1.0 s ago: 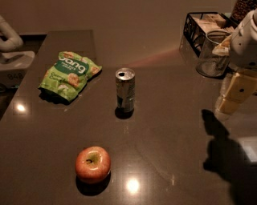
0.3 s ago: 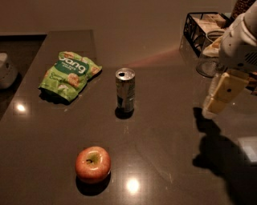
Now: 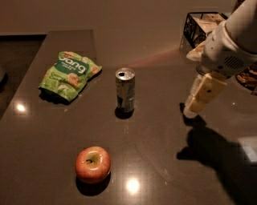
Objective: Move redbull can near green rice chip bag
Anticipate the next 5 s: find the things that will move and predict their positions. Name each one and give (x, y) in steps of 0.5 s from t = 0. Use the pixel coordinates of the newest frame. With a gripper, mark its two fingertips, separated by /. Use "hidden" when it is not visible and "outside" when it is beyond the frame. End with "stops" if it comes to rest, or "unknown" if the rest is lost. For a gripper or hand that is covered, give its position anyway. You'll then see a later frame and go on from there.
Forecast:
Red Bull can: (125, 90) (125, 90) (125, 90) (125, 90) (125, 90) (121, 91) (113, 85) (103, 79) (94, 76) (87, 76) (85, 77)
robot gripper: (189, 115)/(188, 56) (163, 112)/(165, 60) (138, 111)/(143, 62) (126, 108)/(132, 67) (115, 105)/(120, 72) (112, 93)/(118, 77) (103, 86)/(110, 71) (93, 79)/(100, 65) (84, 76)/(91, 62) (76, 76)/(84, 63) (72, 77)/(81, 61)

